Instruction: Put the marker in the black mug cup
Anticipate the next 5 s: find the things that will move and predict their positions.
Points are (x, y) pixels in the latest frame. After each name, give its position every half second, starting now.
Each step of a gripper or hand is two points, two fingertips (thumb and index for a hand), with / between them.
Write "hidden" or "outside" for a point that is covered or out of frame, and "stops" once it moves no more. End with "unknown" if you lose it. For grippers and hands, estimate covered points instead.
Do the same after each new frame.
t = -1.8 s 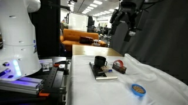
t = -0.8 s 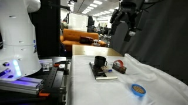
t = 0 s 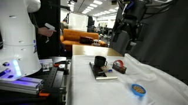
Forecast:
human hand: (50, 29)/(56, 31) (54, 29)/(60, 31) (49, 30)/(56, 32) (48, 29)/(54, 31) (46, 29)/(52, 31) (43, 29)/(50, 31) (44, 30)/(50, 31) (47, 30)/(53, 32) (49, 34)/(55, 36) (48, 33)/(54, 35) (48, 32)/(54, 34)
gripper: (129, 50)/(115, 43) (139, 65)/(126, 57) (142, 66)/(128, 57) (140, 63)/(127, 55) (135, 56)/(124, 49) (134, 55)/(123, 49) (134, 56)/(123, 49) (131, 57)/(121, 50) (127, 58)/(118, 52) (125, 63)/(116, 57) (125, 57)/(116, 52)

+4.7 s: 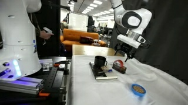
human hand: (48, 32)/(54, 34) (48, 32)/(54, 34) (49, 32)/(55, 34) (49, 34)/(55, 36) (48, 40)/(54, 43) (48, 41)/(54, 43) (49, 40)/(55, 43) (52, 41)/(58, 43) (54, 42)/(60, 44) (55, 44)/(61, 46) (57, 45)/(62, 47)
gripper: (125, 62)/(116, 56) (125, 57)/(115, 52) (125, 57)/(116, 52) (122, 57)/(113, 52) (114, 58)/(107, 52) (108, 61)/(101, 55) (107, 62)/(101, 55) (107, 67)/(100, 61) (109, 68)/(103, 62) (108, 69)/(101, 63) (107, 73)/(100, 66)

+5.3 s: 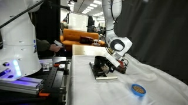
human hand: (58, 45)/(63, 47) (59, 45)/(64, 47) (58, 45)/(64, 47) (57, 44)/(62, 47) (54, 41)/(60, 43) (53, 36)/(59, 38) (53, 33)/(59, 35) (52, 33)/(58, 35) (51, 35)/(57, 36) (50, 36)/(56, 37) (50, 36)/(55, 38)

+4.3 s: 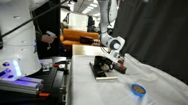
marker with blue cap: (104, 71) (104, 71) (104, 71) (104, 71) (104, 72) (105, 73) (110, 73) (113, 74) (117, 73) (121, 68) (124, 61)
human hand: (51, 36)/(57, 37) (50, 36)/(56, 38) (50, 36)/(55, 38) (50, 36)/(54, 39) (49, 36)/(53, 39) (50, 33)/(54, 35) (51, 29)/(56, 31) (51, 27)/(56, 29) (50, 23)/(55, 25) (50, 20)/(55, 21) (50, 19)/(55, 20)
gripper: (107, 72)/(100, 67) (107, 72)/(100, 67) (107, 72)/(100, 67) (107, 72)/(103, 69) (105, 71)/(104, 71) (106, 72)/(104, 71) (111, 74)/(109, 73) (114, 75)/(112, 74) (118, 75)/(116, 75) (122, 67)/(121, 67) (125, 61)/(123, 61)

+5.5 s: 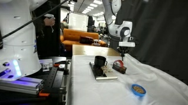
marker with blue cap: (123, 57) (122, 53) (117, 50) (113, 50) (112, 49) (105, 51) (103, 53) (102, 55) (102, 57) stops
human hand: (49, 18)/(54, 19) (45, 18)/(50, 19) (41, 20)/(46, 22) (38, 19)/(43, 20) (36, 23)/(41, 25) (36, 26)/(40, 27) (37, 29)/(41, 31) (38, 30)/(43, 31) (39, 30)/(45, 31) (39, 30)/(46, 31) (39, 28)/(46, 29)
gripper: (123, 56)/(121, 56) (121, 51)/(120, 51) (116, 49)/(115, 49) (114, 49)/(113, 49) (112, 47)/(111, 47) (105, 50)/(104, 49) (104, 50)/(103, 50) (101, 53)/(100, 52) (102, 53)/(100, 52) stops

